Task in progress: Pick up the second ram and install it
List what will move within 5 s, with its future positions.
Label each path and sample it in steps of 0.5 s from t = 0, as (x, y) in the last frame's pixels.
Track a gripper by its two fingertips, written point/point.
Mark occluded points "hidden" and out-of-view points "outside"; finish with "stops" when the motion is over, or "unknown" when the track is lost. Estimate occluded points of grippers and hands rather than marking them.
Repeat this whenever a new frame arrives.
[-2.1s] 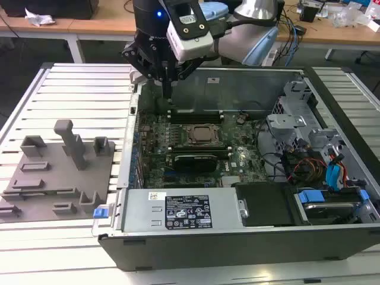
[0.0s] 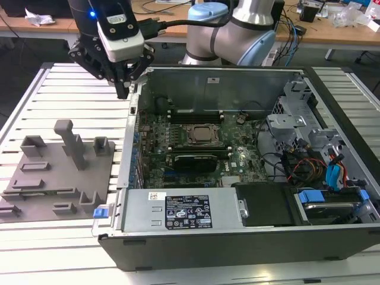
gripper: (124, 102)/(124, 102) (117, 102)/(117, 102) (109, 103)/(109, 103) (95, 103)/(95, 103) (84, 103)/(84, 103) (76, 104)/(76, 104) (66, 104)/(66, 104) (61, 104)/(60, 104) (50, 104)/(50, 104) (44, 105)/(43, 105) (34, 105)/(33, 105)

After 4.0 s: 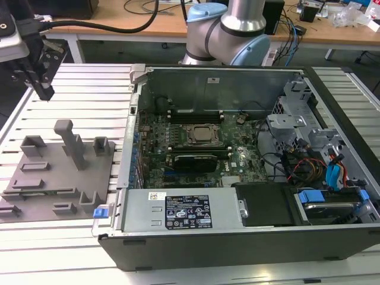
gripper: (50, 104)/(50, 104) (44, 105)/(43, 105) (34, 105)/(33, 105) (24, 106)/(24, 106) (17, 106)/(16, 106) (10, 106)/(10, 106) outside outside outside outside outside

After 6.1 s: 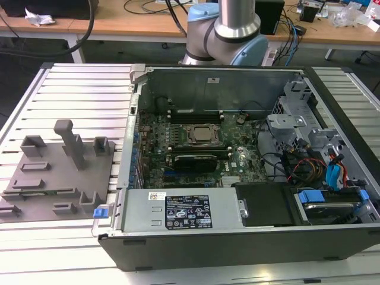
gripper: outside outside outside outside outside (4, 146)/(3, 146) stops

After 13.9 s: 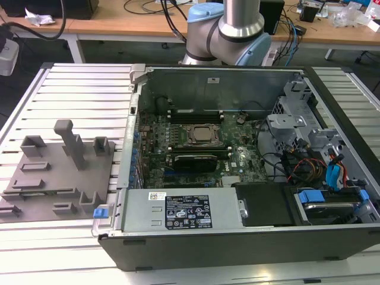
gripper: outside outside outside outside outside (1, 146)/outside (3, 147)/outside (4, 148)/outside (5, 150)/outside (6, 151)/(1, 161) (7, 153)/(2, 162)

